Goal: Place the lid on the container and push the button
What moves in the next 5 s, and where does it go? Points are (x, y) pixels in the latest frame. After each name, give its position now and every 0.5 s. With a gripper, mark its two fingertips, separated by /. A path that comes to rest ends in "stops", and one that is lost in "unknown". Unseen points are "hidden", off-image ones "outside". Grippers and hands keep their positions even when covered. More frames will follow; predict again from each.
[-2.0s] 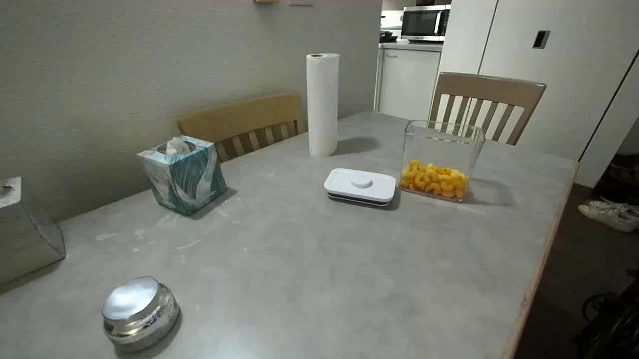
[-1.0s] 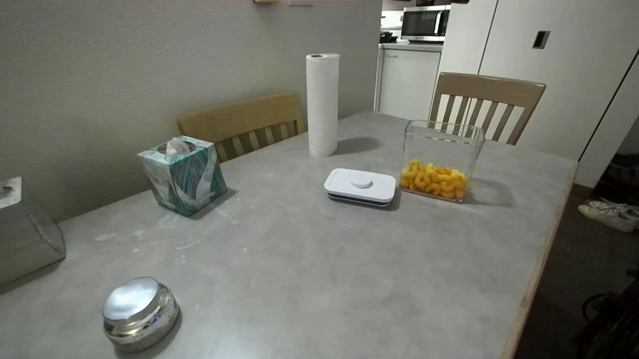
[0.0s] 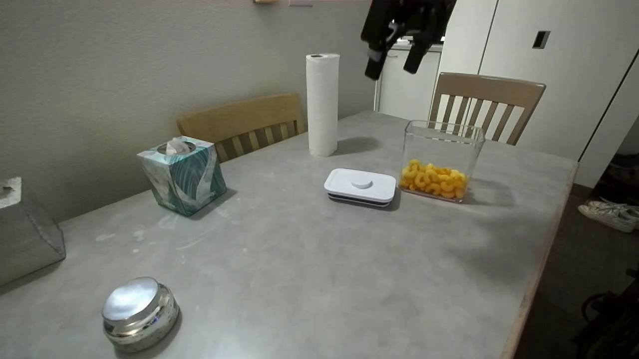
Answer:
gripper: (406, 69)/(372, 75) (391, 98)/(364, 109) (389, 108)/(364, 119) (383, 121)/(362, 134) (371, 138)/(351, 151) (363, 153)/(345, 167) (364, 159)/(347, 174) (364, 173)/(348, 189) (354, 162)/(342, 179) (355, 165)/(346, 182) (363, 169)/(356, 186)

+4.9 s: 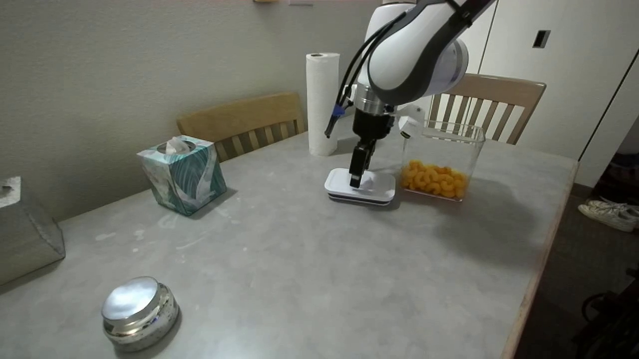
white container lid: (360, 186) (360, 186) (359, 186) (360, 181) (365, 151) (370, 119) (409, 110) (438, 113) (435, 117) (435, 120) (442, 124)
gripper: (363, 168)/(355, 186) (365, 171)/(359, 189) (360, 176)/(356, 186) (362, 171)/(357, 181) (359, 138)/(351, 145) (371, 109)/(364, 114) (409, 100)/(405, 104) (438, 106)/(439, 109) (434, 109)/(433, 115) (434, 111)/(433, 117) (440, 113)/(440, 120)

